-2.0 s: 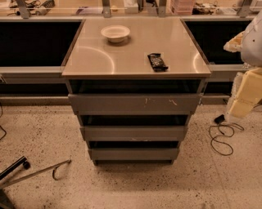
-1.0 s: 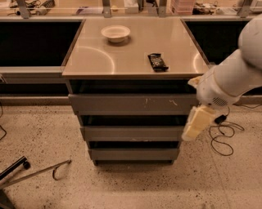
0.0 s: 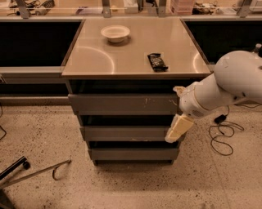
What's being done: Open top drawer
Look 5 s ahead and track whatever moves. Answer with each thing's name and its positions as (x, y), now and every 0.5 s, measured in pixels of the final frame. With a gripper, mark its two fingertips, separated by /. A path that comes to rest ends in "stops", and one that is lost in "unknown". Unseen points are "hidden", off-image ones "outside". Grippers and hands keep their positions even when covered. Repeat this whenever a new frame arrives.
robot gripper with yellow fingers: (174, 89)/(169, 140) (167, 87)/(163, 137) (161, 86)/(156, 134) (157, 86)/(152, 132) (157, 86)/(152, 130) (158, 87)/(152, 129) (156, 89)/(150, 128) (151, 89)/(146, 129) (146, 91)/(147, 131) (147, 102)/(156, 143) (146, 106)/(157, 147)

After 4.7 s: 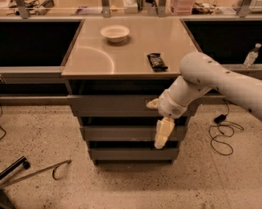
grey top drawer: (134, 100) (134, 100) (134, 100) (134, 100) (134, 100) (134, 102) (135, 107) (135, 107) (135, 108) (135, 111) (135, 112)
robot gripper with yellow fingers: (147, 105)/(158, 147) (147, 104)/(156, 144) (149, 96)/(155, 136) (152, 91)/(155, 130) (152, 91)/(154, 129) (151, 93)/(153, 131) (147, 102)/(153, 138) (146, 104)/(152, 141) (146, 108)/(153, 148) (146, 114)/(154, 154) (146, 117)/(154, 158)

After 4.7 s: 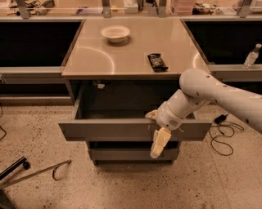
grey top drawer: (135, 111) (135, 112) (135, 113) (135, 114) (136, 116) (136, 117) (136, 118) (136, 120) (136, 124) (136, 125) (136, 128)
robot gripper with yellow fingers: (146, 116)/(154, 156) (146, 117)/(154, 159) (145, 118)/(154, 161) (146, 121)/(153, 165) (146, 124)/(153, 168) (146, 126)/(152, 172) (146, 129)/(152, 176) (145, 132)/(152, 180) (143, 140)/(152, 189) (144, 141)/(152, 193) (144, 146)/(154, 199)

